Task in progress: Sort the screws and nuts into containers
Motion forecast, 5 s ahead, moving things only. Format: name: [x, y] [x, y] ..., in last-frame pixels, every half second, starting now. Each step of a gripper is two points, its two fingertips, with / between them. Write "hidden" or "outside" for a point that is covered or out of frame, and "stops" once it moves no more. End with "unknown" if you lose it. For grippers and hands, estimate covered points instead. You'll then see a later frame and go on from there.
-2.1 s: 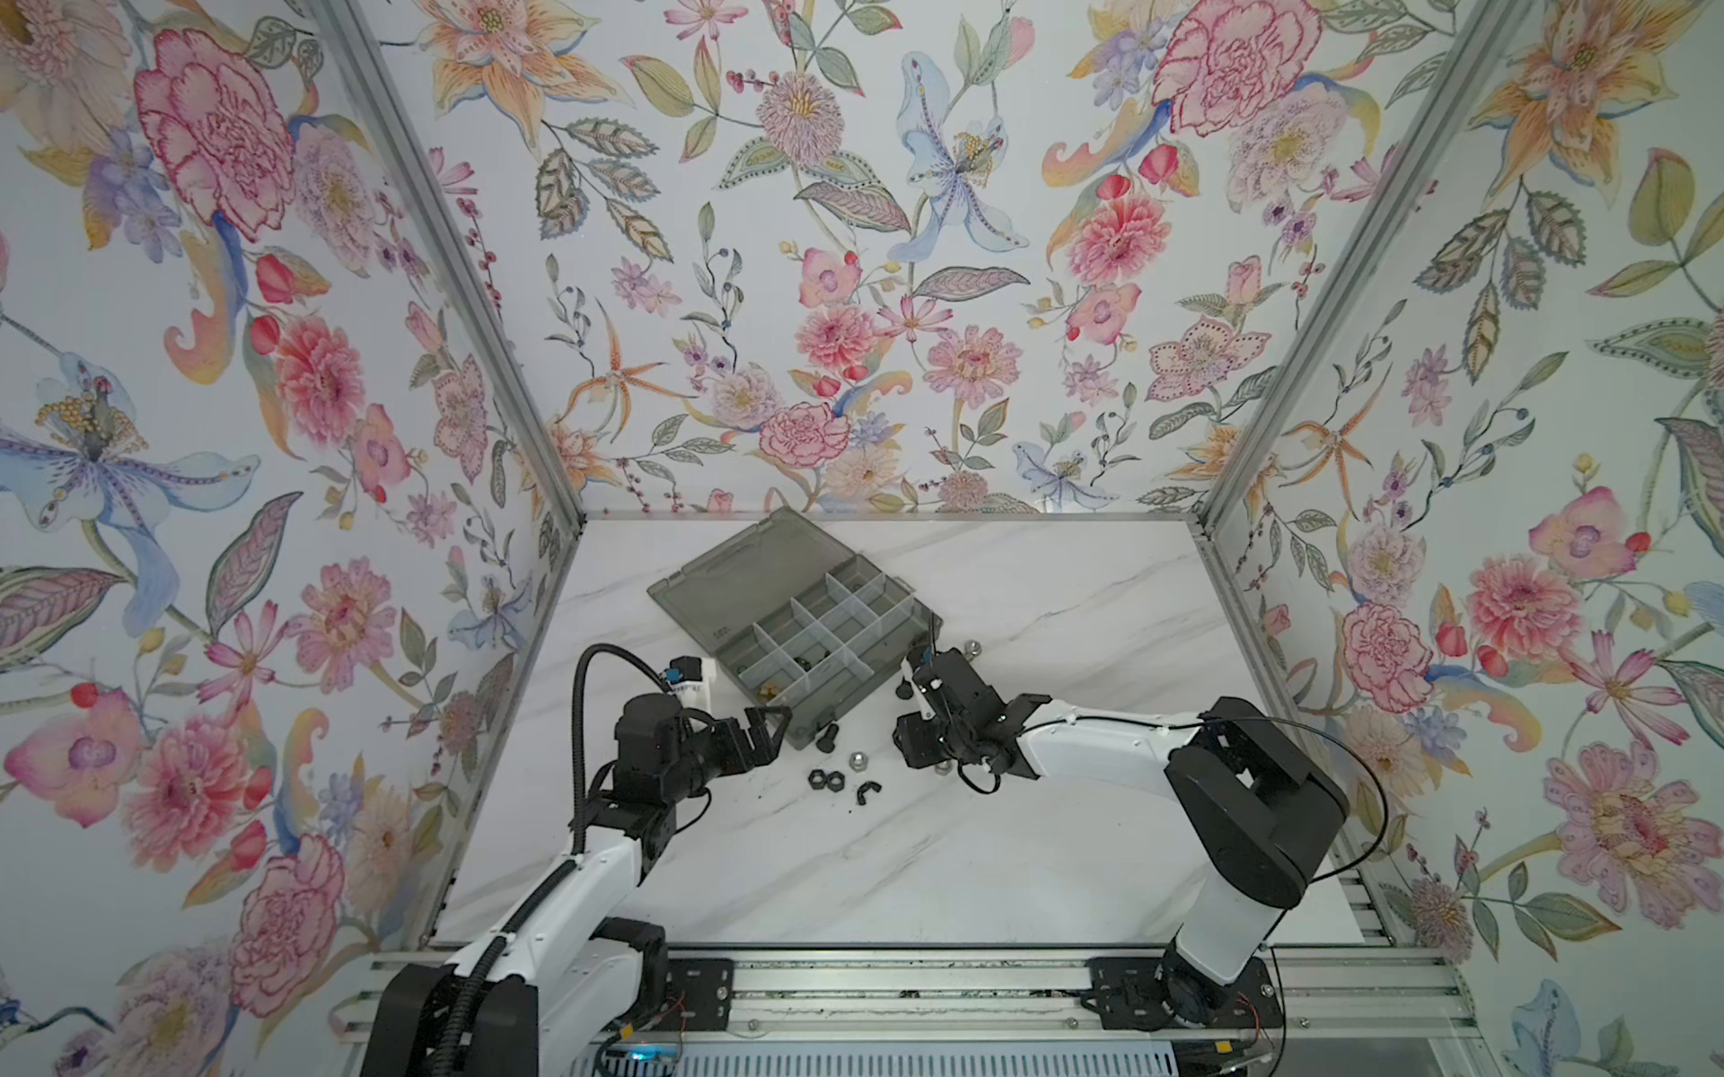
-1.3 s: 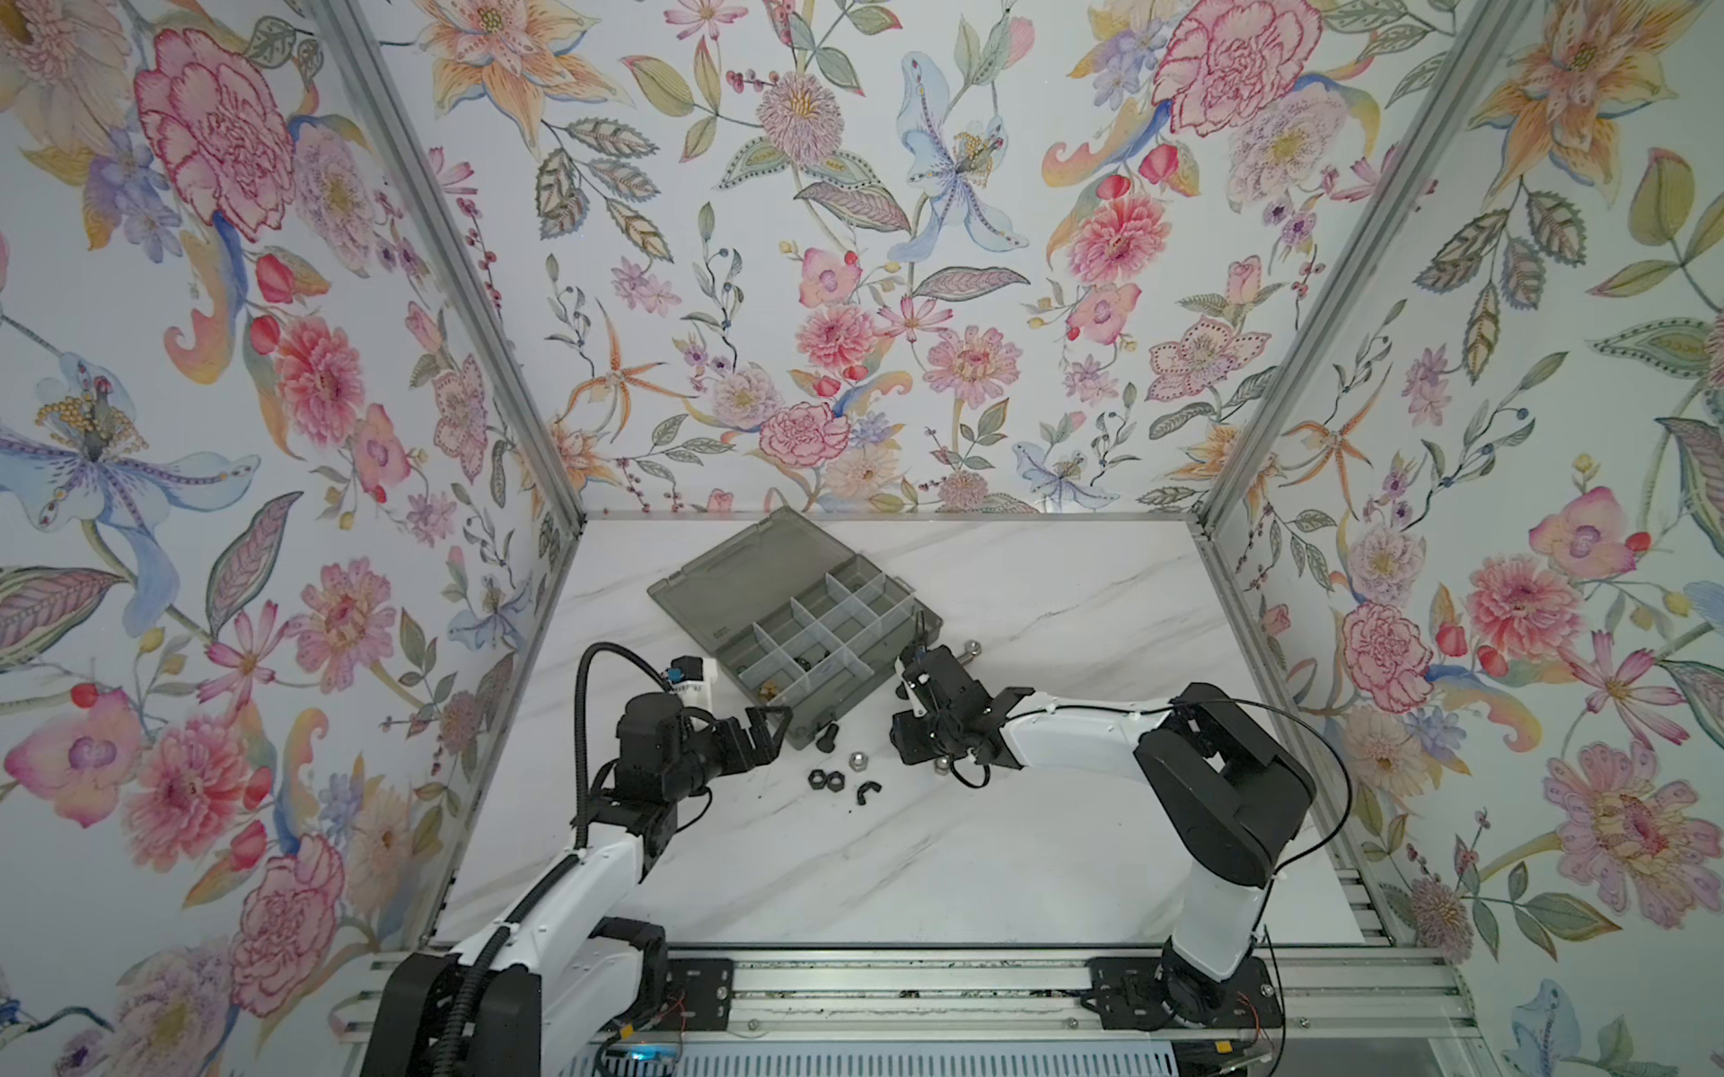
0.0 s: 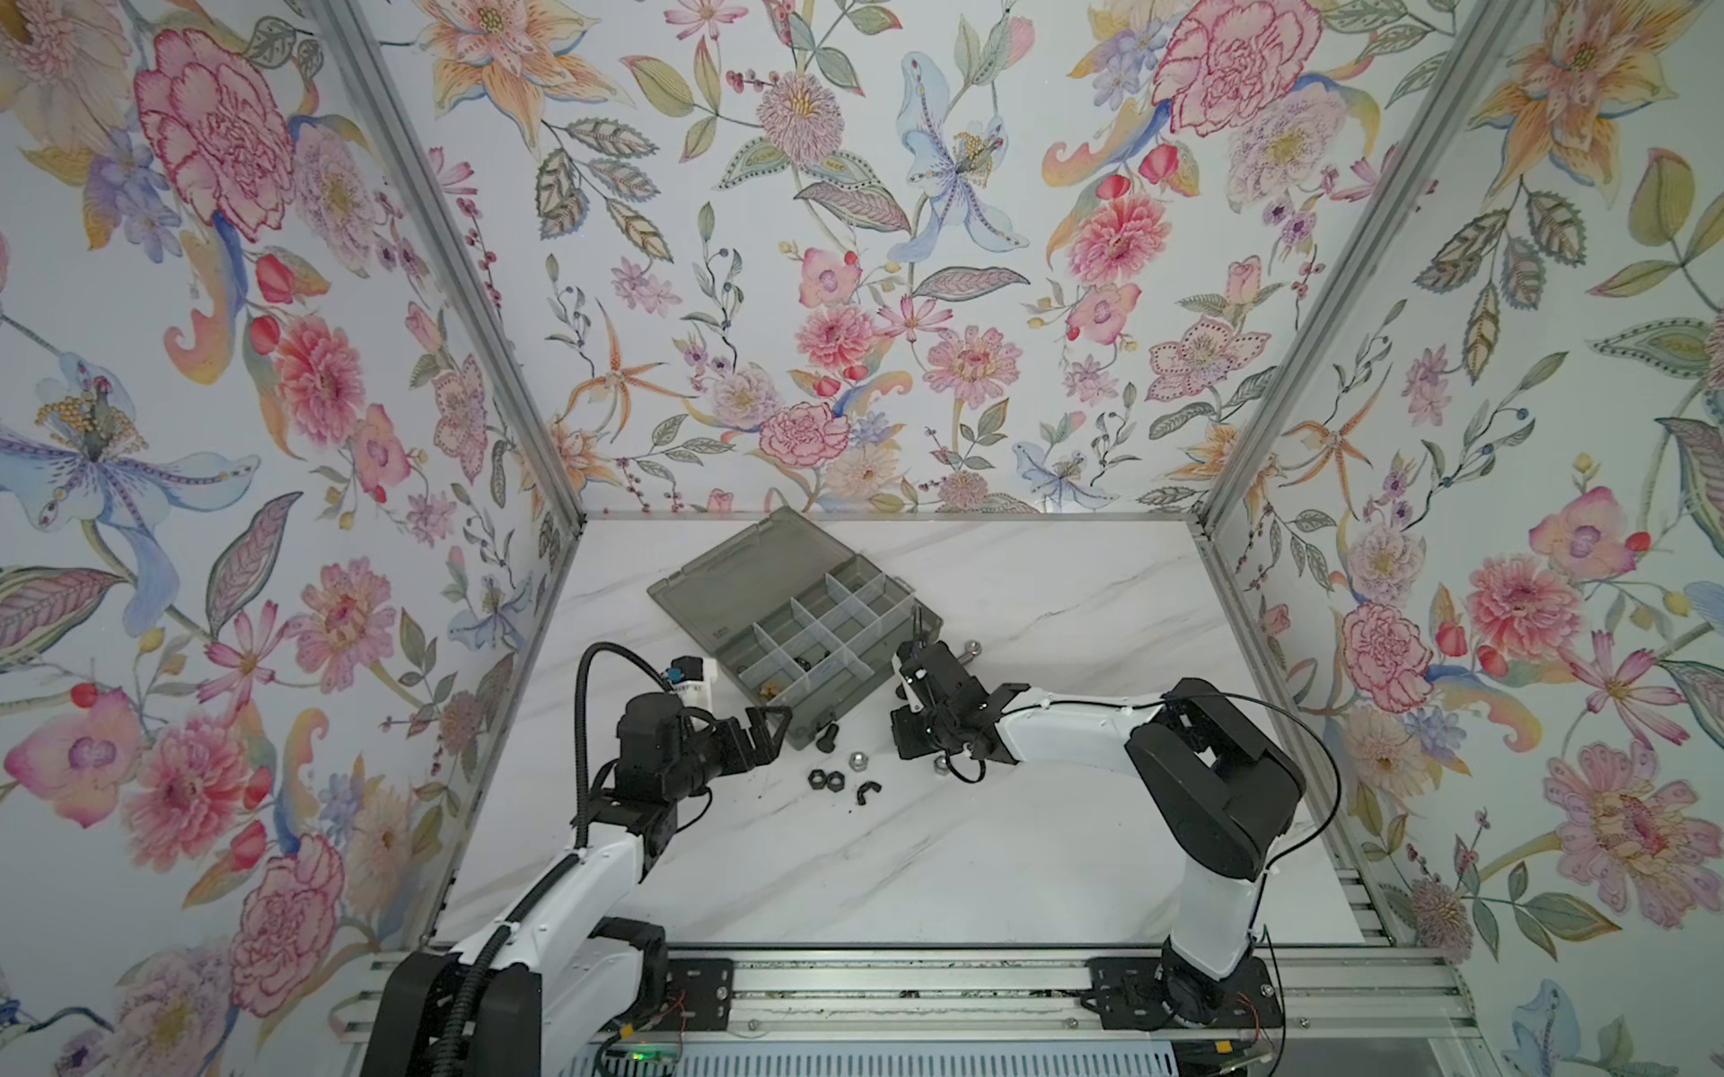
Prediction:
robot's left gripper: [741, 723]/[791, 713] [741, 721]/[791, 712] [741, 722]/[790, 713] [741, 722]/[790, 713] [741, 722]/[790, 713] [740, 719]/[790, 711] [740, 718]/[790, 710] [740, 719]/[789, 710] [739, 721]/[790, 713] [775, 712]/[836, 722] [810, 731]/[866, 751]
robot's right gripper: [898, 730]/[903, 728] [897, 729]/[898, 728] [866, 668]/[867, 668] [813, 617]/[814, 616] [806, 624]/[807, 624] [806, 629]/[809, 627] [803, 631]/[807, 627] [817, 652]/[828, 642] [865, 693]/[878, 677] [923, 726]/[939, 715] [961, 720]/[980, 714]

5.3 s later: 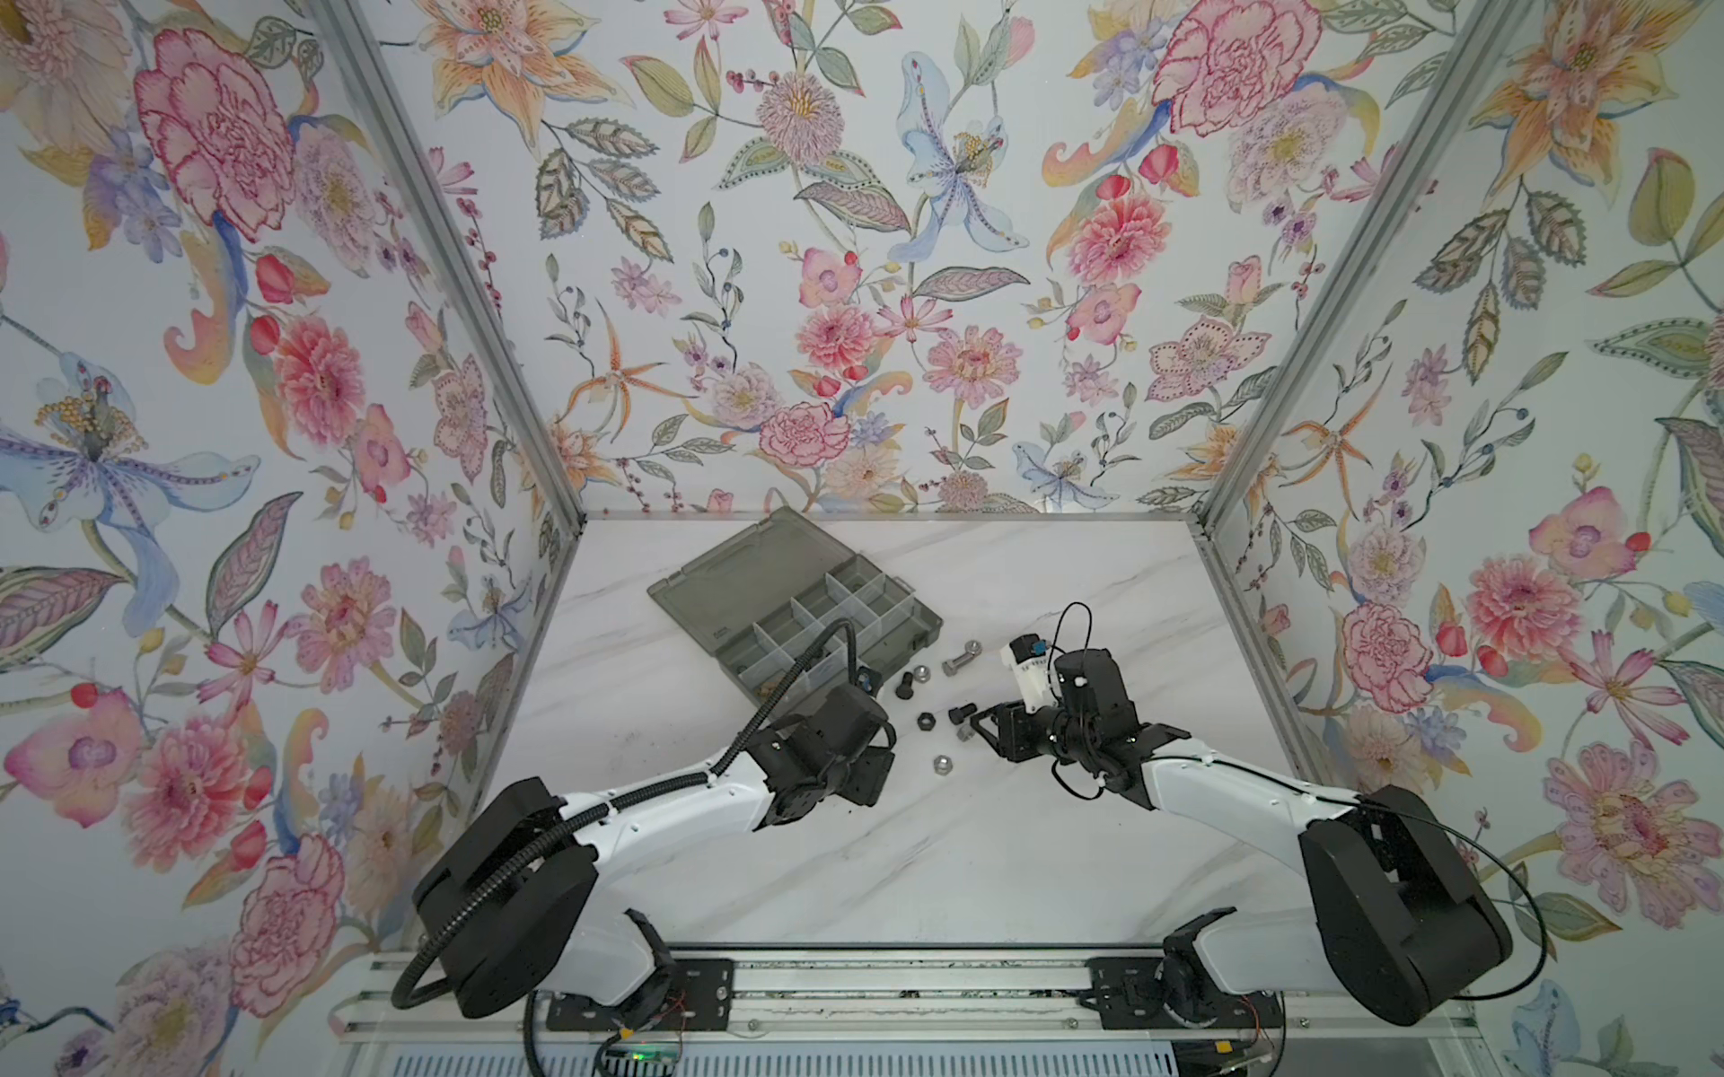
robot's left gripper: [836, 741]/[884, 765] [861, 765]/[892, 783] [860, 773]/[886, 789] [861, 779]/[883, 792] [863, 782]/[881, 793] [865, 783]/[879, 792] [873, 781]/[880, 786] [874, 780]/[880, 784] [875, 780]/[880, 783] [857, 698]/[863, 700] [810, 609]/[816, 610]

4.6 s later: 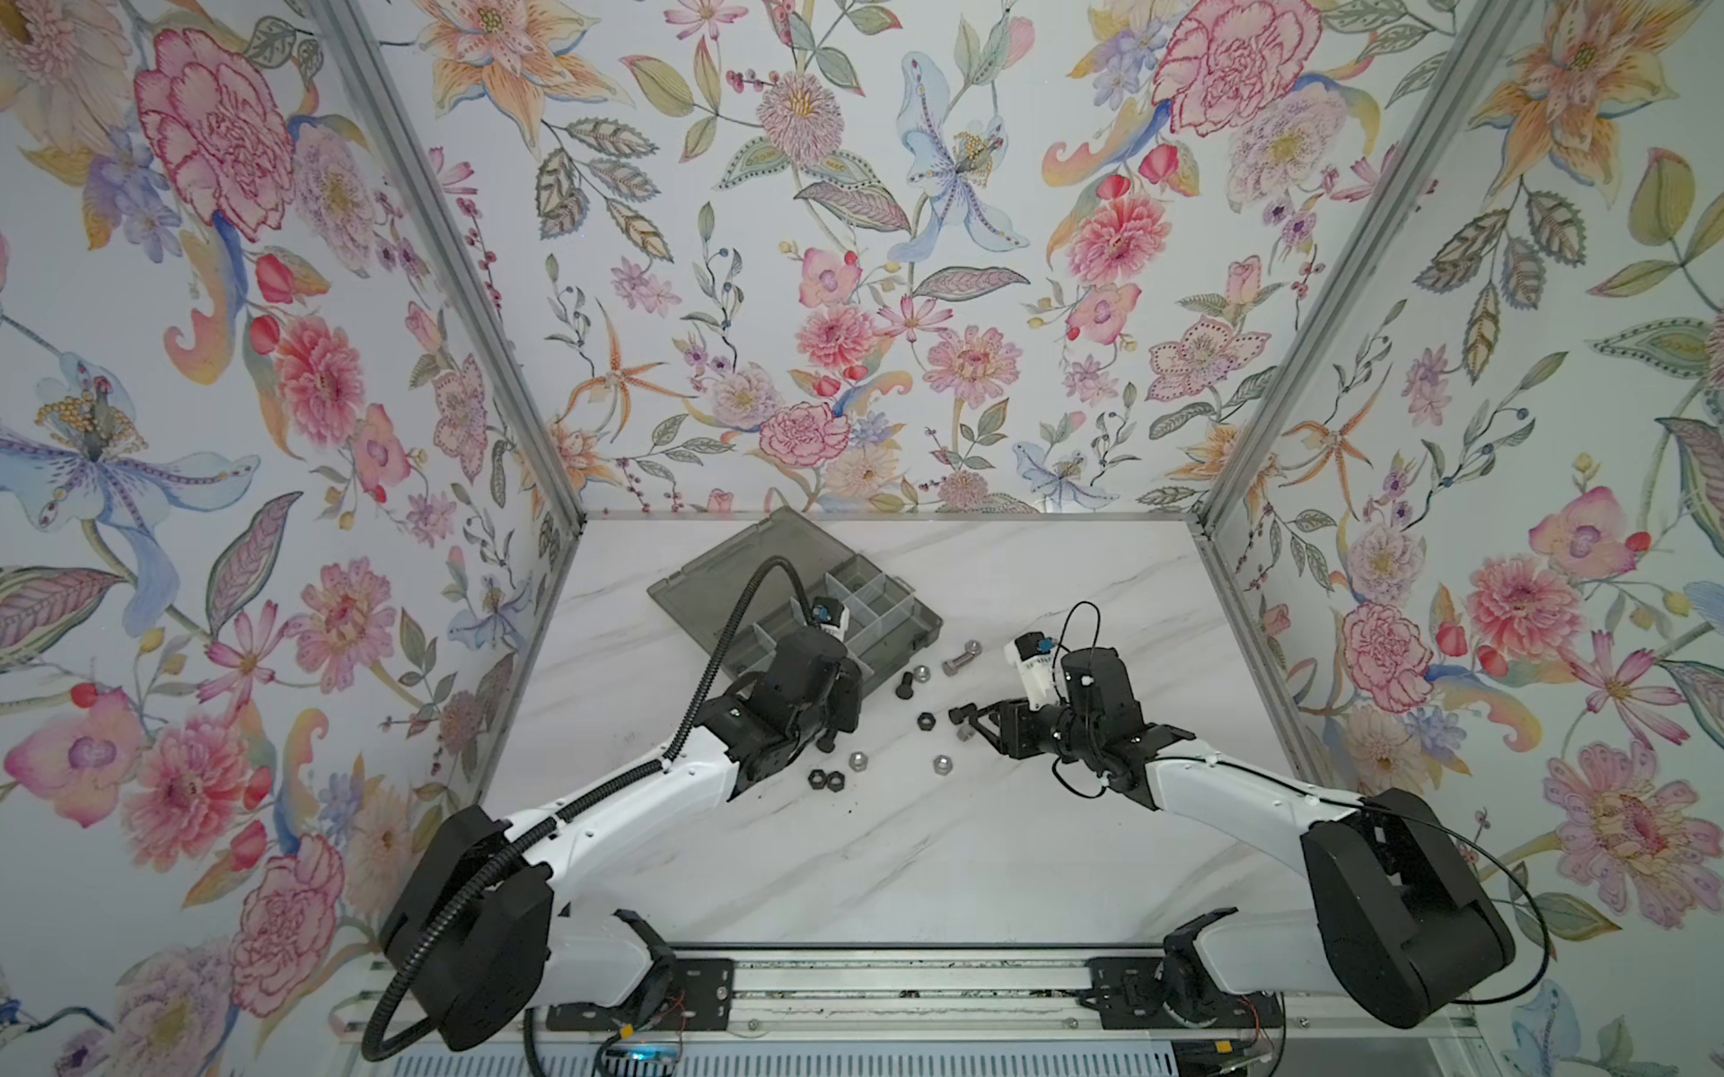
robot's left gripper: [842, 673]/[848, 674] [811, 612]/[817, 613] [816, 625]/[821, 626] [815, 630]/[821, 630] [815, 626]/[821, 627] [814, 629]/[821, 630] [806, 625]/[828, 628] [789, 622]/[825, 624] [771, 687]/[820, 686] [758, 705]/[818, 701] [756, 709]/[819, 705]
robot's right gripper: [971, 719]/[989, 716] [969, 715]/[987, 713] [969, 718]/[987, 716] [968, 718]/[987, 716] [967, 719]/[986, 716] [966, 720]/[985, 717] [965, 720]/[985, 718] [964, 720]/[984, 717] [944, 718]/[967, 711] [912, 719]/[937, 710] [914, 725]/[939, 718]

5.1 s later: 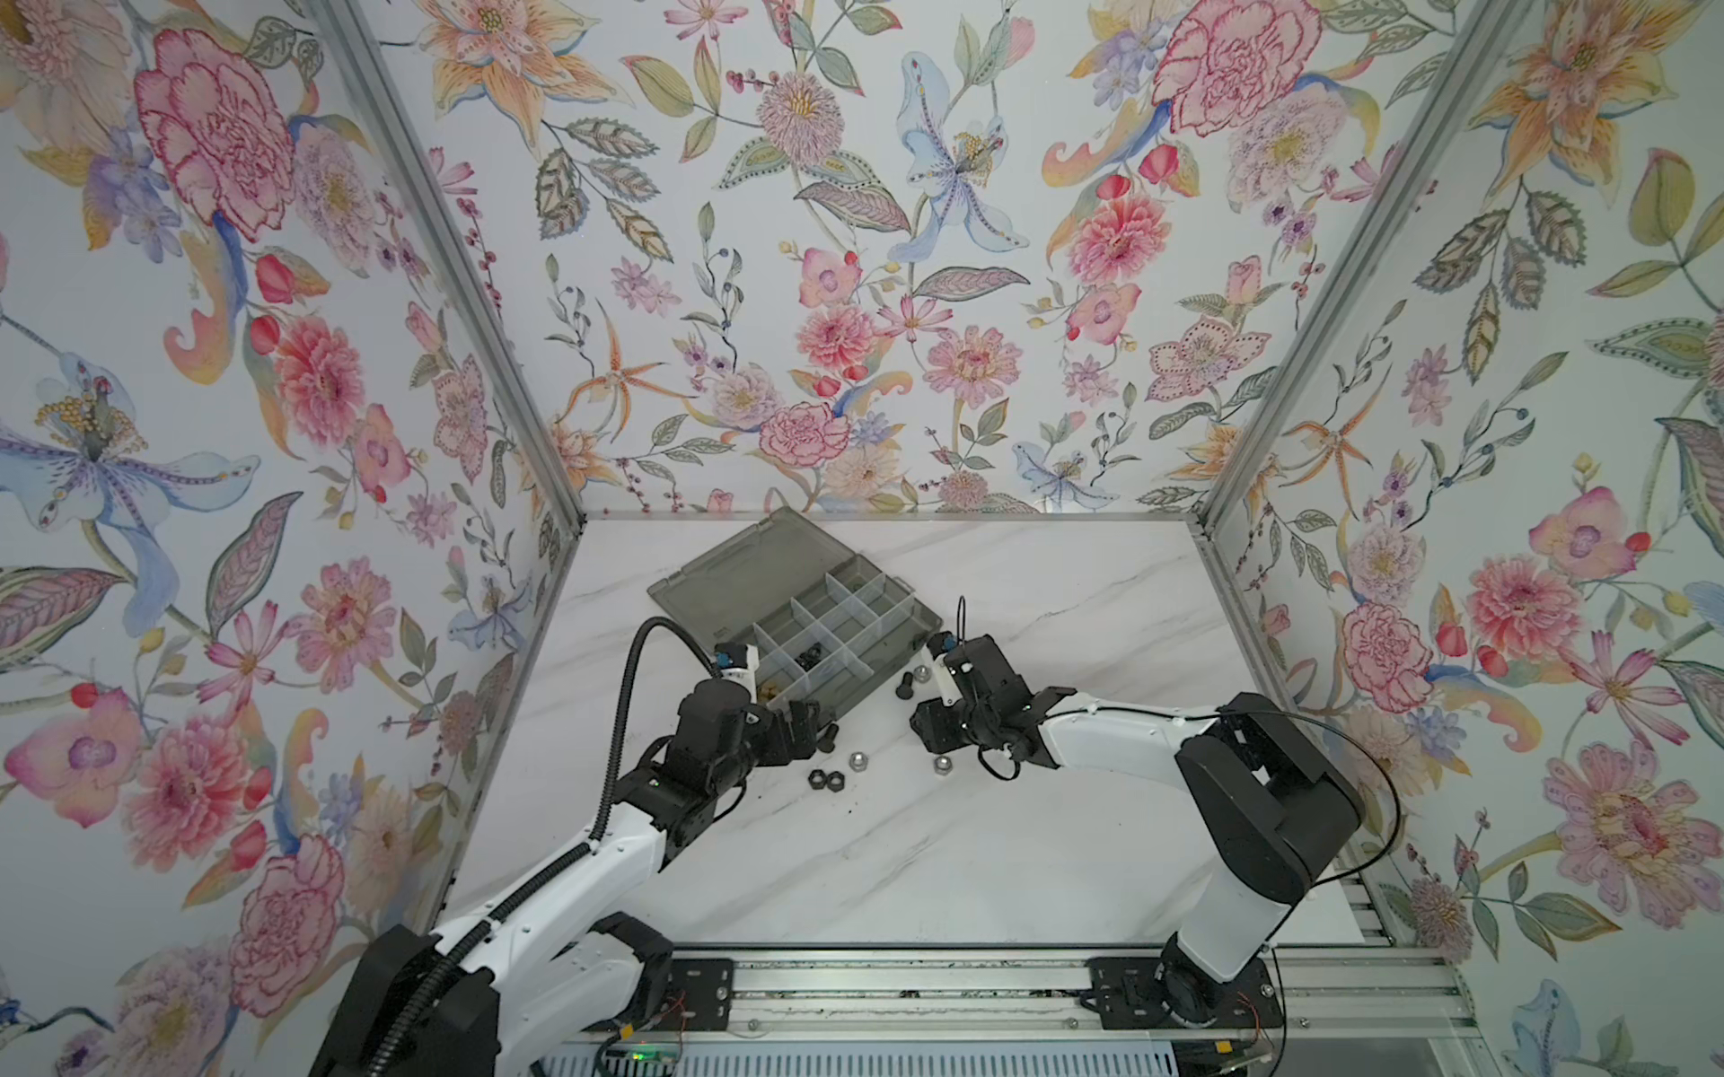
black hex nut: hidden hidden hidden hidden [892, 669] [860, 612] [852, 609] hidden hidden hidden hidden
robot's right gripper: [912, 723]/[938, 716] [912, 726]/[936, 719] [915, 721]/[931, 715] [913, 722]/[923, 718] [891, 639]/[901, 635] [852, 592]/[861, 588] [846, 606]/[858, 601] [843, 606]/[860, 598] [854, 664]/[872, 648] [857, 790]/[870, 764] [836, 797]/[848, 769]

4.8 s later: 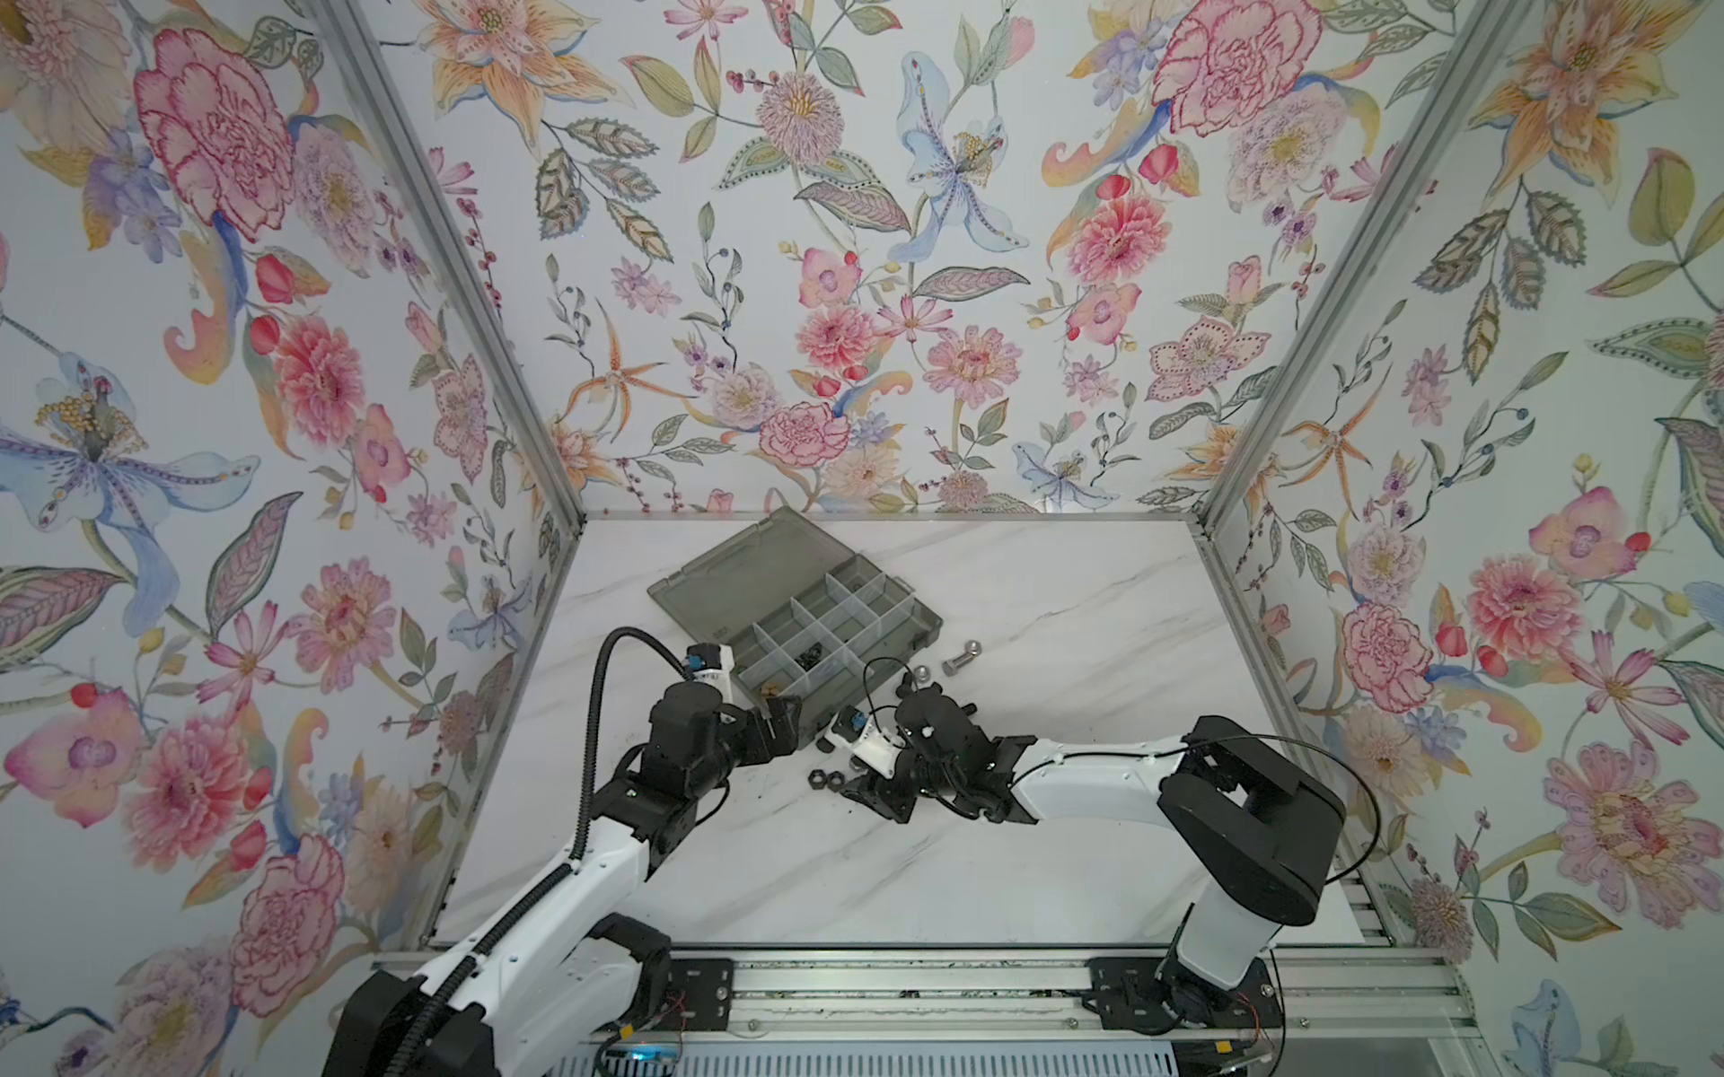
black hex nut: [835, 781] [835, 781] [835, 782] [839, 784] [852, 716] [859, 628] [855, 610] [851, 614] stops
robot's right gripper: [841, 792]/[853, 764] [835, 801]/[846, 774] [828, 799]/[839, 772] [829, 790]/[835, 778] [848, 746]/[853, 734] [850, 610]/[857, 601] [851, 613]/[859, 607] [849, 615]/[857, 609] [844, 619]/[857, 610] [849, 615]/[865, 602] [842, 719]/[860, 696]

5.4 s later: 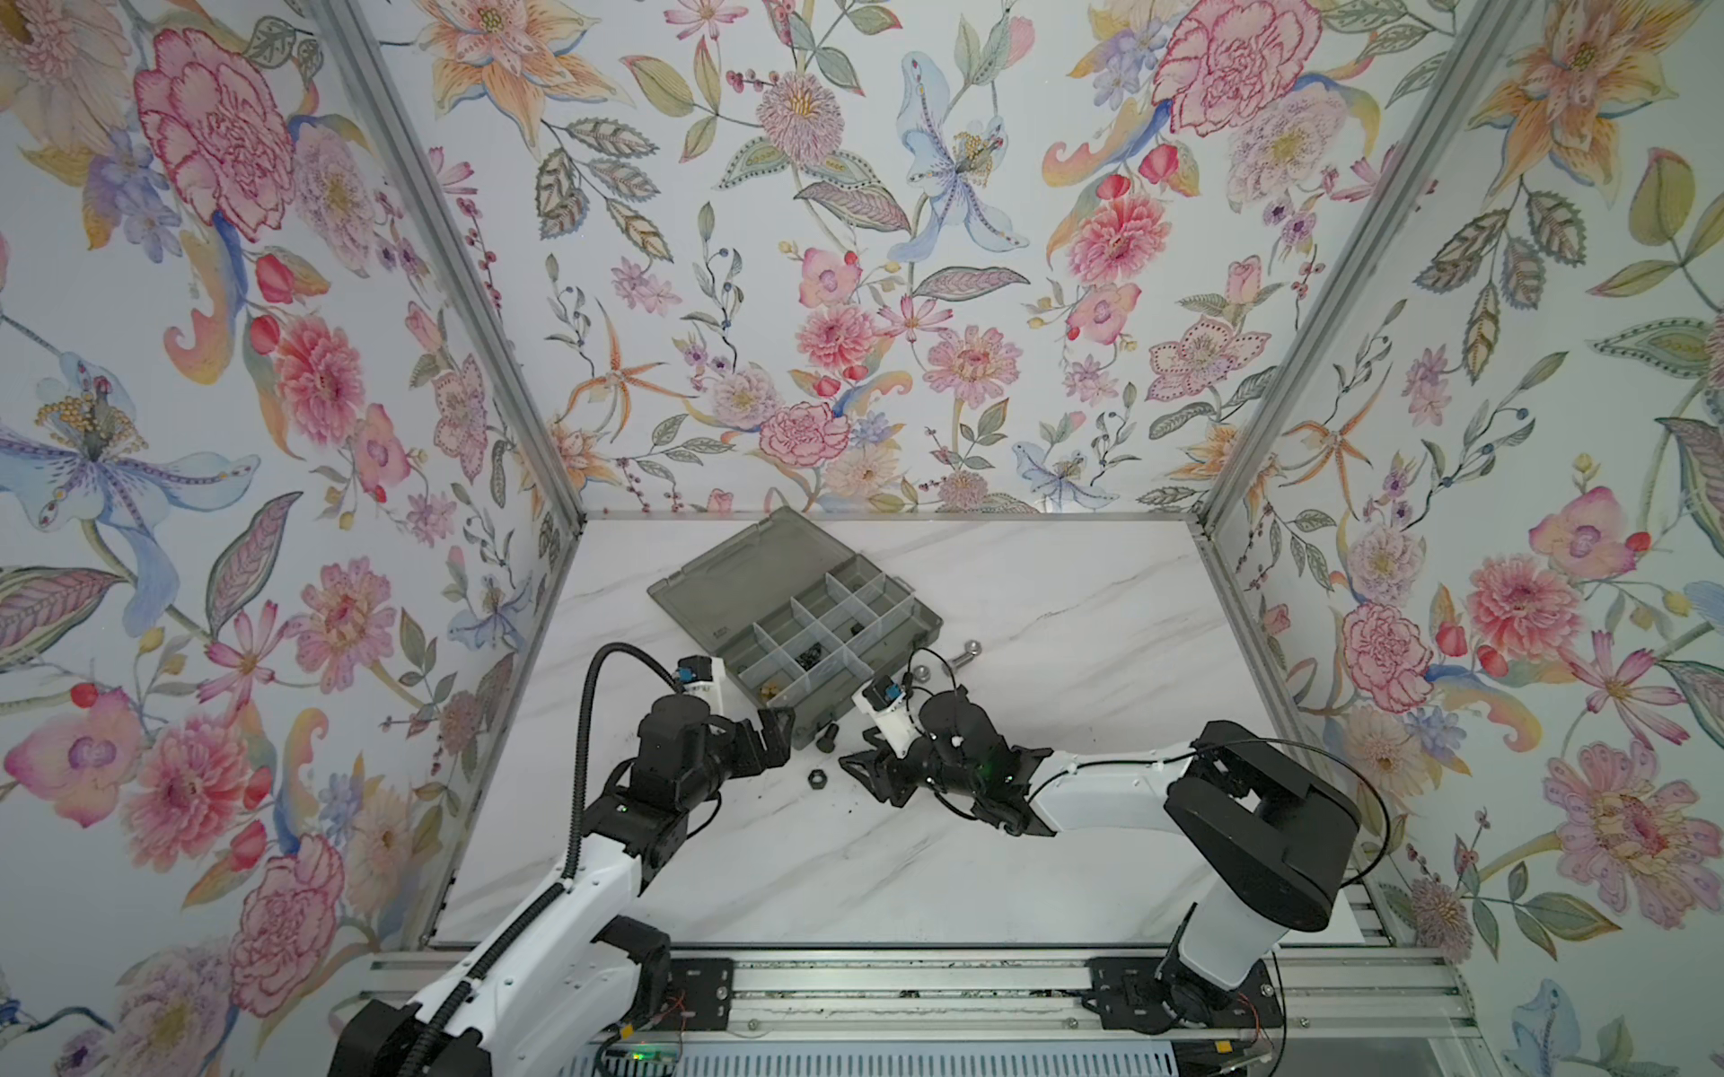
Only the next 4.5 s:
black hex nut: [816, 778] [816, 778] [816, 778] [816, 778] [816, 780] [821, 755] [835, 681] [849, 607] stops
robot's right gripper: [841, 763]/[862, 738] [820, 793]/[842, 766] [813, 804]/[834, 778] [804, 798]/[823, 774] [809, 788]/[819, 777] [822, 766]/[829, 756] [846, 665]/[854, 656] [842, 614]/[850, 607] stops

